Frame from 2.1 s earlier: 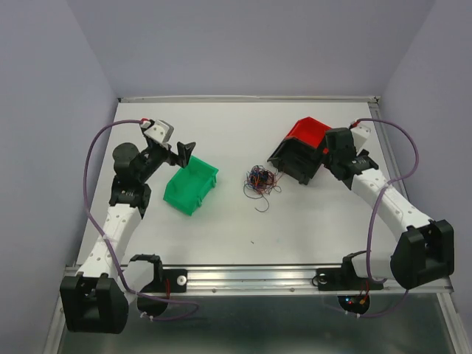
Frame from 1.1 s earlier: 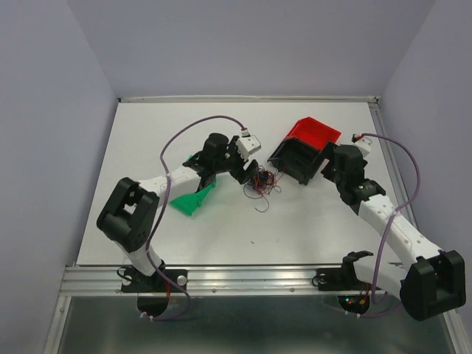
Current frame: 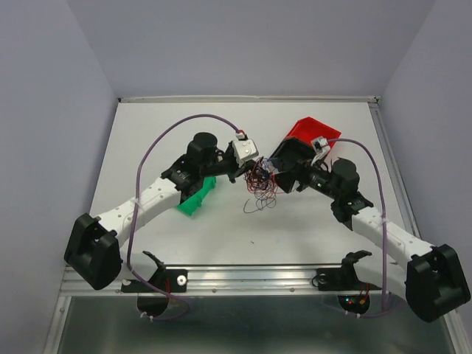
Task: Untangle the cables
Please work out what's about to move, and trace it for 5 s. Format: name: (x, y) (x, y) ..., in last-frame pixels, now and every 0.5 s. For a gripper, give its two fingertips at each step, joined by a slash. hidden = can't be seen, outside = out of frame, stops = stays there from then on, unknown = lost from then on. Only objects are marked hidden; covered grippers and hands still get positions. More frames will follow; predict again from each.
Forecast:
tangled bundle of cables: (261, 181) (252, 182) (244, 183) (249, 192) (257, 194) (256, 189) (245, 184) (247, 187) (246, 192) (245, 195) (244, 198)
thin blue cable: (260, 189) (253, 188) (245, 188) (250, 188) (258, 172) (259, 146) (257, 118) (286, 76) (309, 94) (306, 140) (304, 192)
robot's left gripper: (256, 165)/(256, 165) (244, 166)/(244, 166) (235, 158)/(235, 158) (246, 178)/(247, 180) (240, 161)/(246, 182) (239, 160)/(247, 184) (261, 165)/(266, 179) (266, 173)/(268, 179) (263, 182)/(266, 191) (261, 186)/(262, 195) (259, 190)/(259, 197)
robot's right gripper: (269, 178)/(280, 171) (257, 190)/(257, 190) (260, 179)/(273, 169) (258, 185)/(258, 185) (266, 154)/(266, 154) (263, 121)/(263, 121) (256, 98)/(256, 98) outside (358, 10)/(358, 10) (345, 118)/(345, 118) (313, 150)/(334, 153)

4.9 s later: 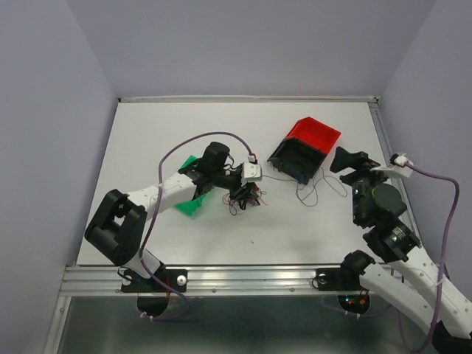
tangled bundle of cables: (244, 198) (242, 197) (237, 196) (237, 194) (237, 187) (250, 183) (274, 194) (285, 201) (280, 197) (251, 159) (244, 155)
thin blue cable: (310, 187) (290, 204) (286, 204) (286, 203) (286, 198) (298, 193) (306, 195) (309, 197) (309, 197) (313, 189) (298, 193)
robot's left gripper: (259, 190)/(259, 197) (259, 193)/(259, 198) (255, 185)/(255, 189) (254, 182)/(255, 186) (250, 172)/(251, 176) (247, 166)/(251, 175) (247, 168)/(252, 183) (271, 180)/(273, 204) (285, 194)/(285, 195) (239, 147)/(239, 147) (244, 156)/(244, 156)
robot's right gripper: (336, 146)/(356, 155) (266, 178)/(281, 169) (255, 195)/(265, 186) (252, 197)/(259, 190) (256, 190)/(256, 190) (289, 162)/(289, 162) (313, 157)/(313, 157) (300, 161)/(300, 161) (303, 161)/(303, 161) (361, 162)/(361, 162) (336, 161)/(336, 161)

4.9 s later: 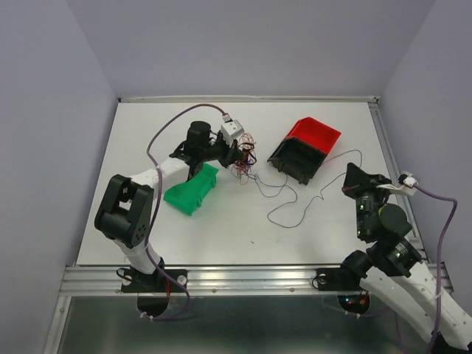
tangled bundle of cables: (244, 155) (243, 155) (242, 152) (236, 146) stops
thin blue cable: (301, 193) (284, 193) (277, 198) (274, 201) (274, 201) (274, 201) (273, 201) (270, 200) (266, 192) (265, 188) (260, 179)
robot's left gripper: (243, 154)/(243, 154) (242, 155)/(242, 155) (242, 151)/(242, 151) (235, 145)/(235, 145) stops
robot's right gripper: (347, 162)/(347, 162) (288, 164)/(288, 164) (261, 187)/(280, 181) (259, 190)/(280, 185) (276, 187)/(278, 187) (266, 173)/(286, 171) (282, 193)/(303, 206) (279, 206)/(299, 221) (274, 193)/(290, 208) (285, 188)/(285, 188) (278, 172)/(278, 172)

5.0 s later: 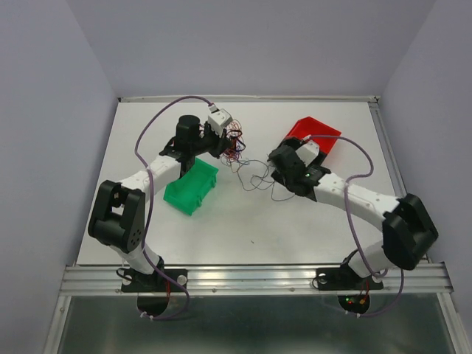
tangled bundle of cables: (234, 145) (233, 147) (230, 153) (220, 159) (210, 155) stops
thin blue cable: (260, 179) (266, 159) (274, 140) (274, 163) (280, 164) (280, 164) (280, 164) (282, 158) (285, 154) (290, 154) (294, 157)
robot's left gripper: (232, 143)/(232, 143) (232, 146)/(232, 146) (226, 146)/(231, 150) (217, 132)/(232, 143) (251, 154)/(260, 171) (256, 179)/(262, 192) (258, 182)/(258, 182) (274, 142)/(274, 142) (290, 127)/(290, 127) (301, 123)/(301, 123) (306, 142)/(306, 142)
robot's right gripper: (278, 172)/(278, 172) (288, 123)/(288, 123) (307, 90)/(307, 90) (307, 126)/(307, 126) (310, 141)/(310, 141) (306, 151)/(306, 151) (304, 153)/(304, 153) (300, 165)/(300, 165) (302, 145)/(311, 150) (316, 143)/(325, 148) (331, 139)/(340, 145)

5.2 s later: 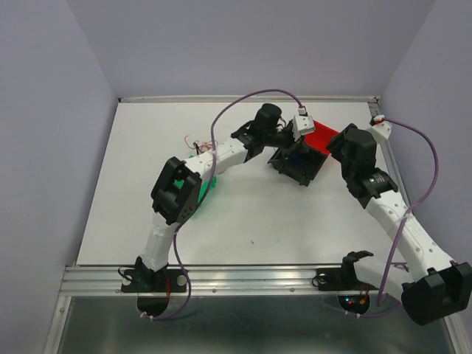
tangled bundle of cables: (210, 155) (210, 155) (210, 155) (210, 155) (210, 155) (210, 155) (212, 156) (213, 157) (213, 157) (214, 156) (222, 160)
thin blue cable: (295, 159) (294, 164) (290, 168) stops
black plastic bin: (297, 161) (294, 167) stops
red plastic bin: (313, 137) (311, 143) stops
robot's left gripper: (309, 150)/(309, 150) (305, 171)/(305, 171) (300, 172)/(301, 175) (299, 146)/(304, 161) (235, 130)/(246, 144) (205, 130)/(221, 142) (204, 135)/(220, 146) (208, 137)/(224, 149) (205, 144)/(217, 154) (216, 153)/(216, 153) (227, 128)/(227, 128)
robot's right gripper: (335, 137)/(344, 143) (336, 138)/(345, 145) (338, 138)/(347, 145) (337, 139)/(346, 145) (294, 144)/(307, 147) (255, 165)/(267, 162) (275, 155)/(275, 155) (293, 166)/(293, 166) (290, 164)/(300, 165) (289, 148)/(305, 149) (267, 155)/(282, 152)

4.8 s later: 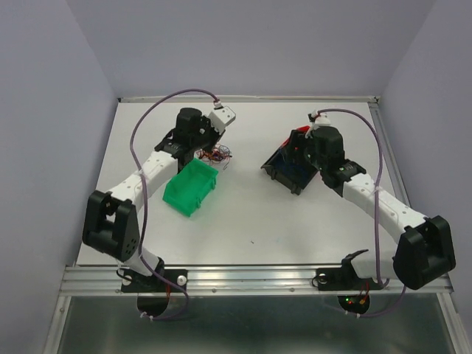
tangled bundle of cables: (215, 154) (231, 166) (230, 169) (229, 171) (230, 172) (230, 174) (231, 174) (232, 172) (232, 162) (234, 162) (238, 167)
robot's left gripper: (220, 137)/(220, 137) (239, 132)/(239, 132) (245, 138)/(245, 138) (214, 123)/(214, 123) (221, 132)/(226, 138) (222, 138)/(235, 153) (226, 152)/(235, 165) (226, 157)/(226, 157) (230, 137)/(230, 137) (233, 143)/(233, 143) (243, 156)/(243, 156)
robot's right gripper: (281, 149)/(296, 148) (250, 168)/(264, 159) (239, 179)/(242, 176) (259, 155)/(259, 155) (250, 165)/(264, 155) (250, 165)/(266, 154) (255, 160)/(273, 149) (254, 161)/(273, 151) (245, 176)/(262, 167) (233, 174)/(248, 164) (236, 167)/(244, 160)

